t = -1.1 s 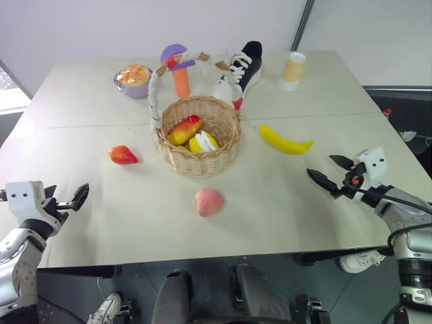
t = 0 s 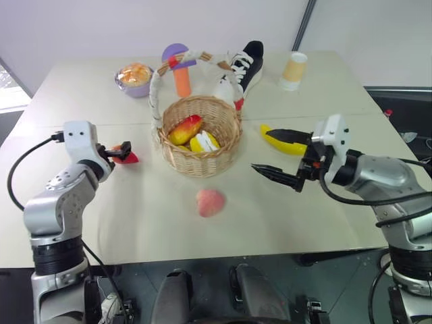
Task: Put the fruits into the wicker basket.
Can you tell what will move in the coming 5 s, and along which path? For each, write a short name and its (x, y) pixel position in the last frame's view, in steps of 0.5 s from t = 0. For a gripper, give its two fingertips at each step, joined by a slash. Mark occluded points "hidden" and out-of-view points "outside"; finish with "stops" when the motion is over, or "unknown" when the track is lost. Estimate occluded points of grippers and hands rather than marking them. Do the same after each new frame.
red-orange pear: (122, 155) (122, 155) (122, 155) (122, 155) (122, 155) (133, 149) (169, 129) (183, 136) (178, 139) stops
pink peach: (209, 202) (209, 202) (209, 202) (209, 202) (209, 202) (209, 202) (209, 202) (209, 202) (209, 202) (207, 203) (209, 187)
left gripper: (112, 146)/(129, 142) (116, 145)/(135, 141) (114, 148)/(130, 143) (112, 147)/(132, 144) (114, 145)/(136, 143) (124, 138)/(140, 145) (161, 114)/(184, 129) (183, 118)/(206, 138) (162, 155)/(178, 182) (161, 176)/(173, 205) (153, 176)/(167, 204)
right gripper: (265, 133)/(251, 165) (254, 143)/(242, 176) (254, 147)/(242, 180) (254, 147)/(241, 179) (252, 148)/(239, 181) (252, 146)/(239, 179) (252, 142)/(240, 175) (238, 155)/(226, 189) (207, 183)/(205, 217) (206, 188)/(202, 219) (215, 173)/(207, 200)

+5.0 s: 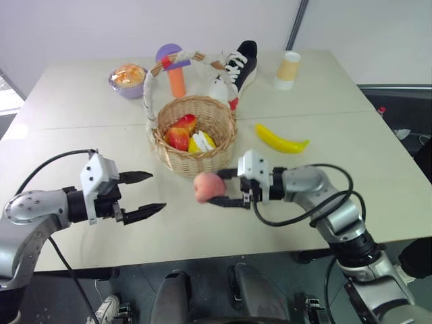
red-orange pear: (178, 139) (178, 139) (178, 139) (178, 139) (178, 139) (178, 139) (178, 139) (178, 139) (233, 119) (289, 98) (320, 102)
pink peach: (209, 187) (210, 158) (217, 141) (219, 134) (219, 134) (219, 134) (219, 134) (219, 134) (275, 124) (331, 114) (358, 121)
yellow banana: (284, 142) (284, 142) (284, 142) (285, 142) (272, 140) (210, 141) (191, 132) (192, 133) (250, 121) (308, 109) (338, 114)
wicker basket: (198, 130) (198, 130) (198, 130) (198, 130) (198, 130) (198, 130) (198, 130) (198, 130) (256, 117) (314, 104) (342, 110)
red-yellow mango: (185, 130) (185, 130) (185, 130) (185, 130) (185, 130) (185, 130) (185, 130) (185, 130) (248, 116) (312, 102) (344, 110)
left gripper: (153, 176)/(167, 204) (175, 165)/(191, 194) (206, 157)/(225, 187) (215, 157)/(235, 186) (193, 159)/(214, 185) (155, 152)/(176, 175) (144, 152)/(167, 174) (142, 148)/(165, 169) (150, 145)/(173, 165) (159, 142)/(180, 162) (165, 141)/(186, 161)
right gripper: (215, 173)/(207, 200) (240, 153)/(227, 176) (275, 144)/(256, 164) (287, 139)/(270, 153) (276, 137)/(267, 146) (216, 139)/(211, 150) (204, 125)/(193, 133) (250, 98)/(227, 117) (302, 102)/(285, 115) (353, 105)/(343, 113) (378, 115)/(371, 121)

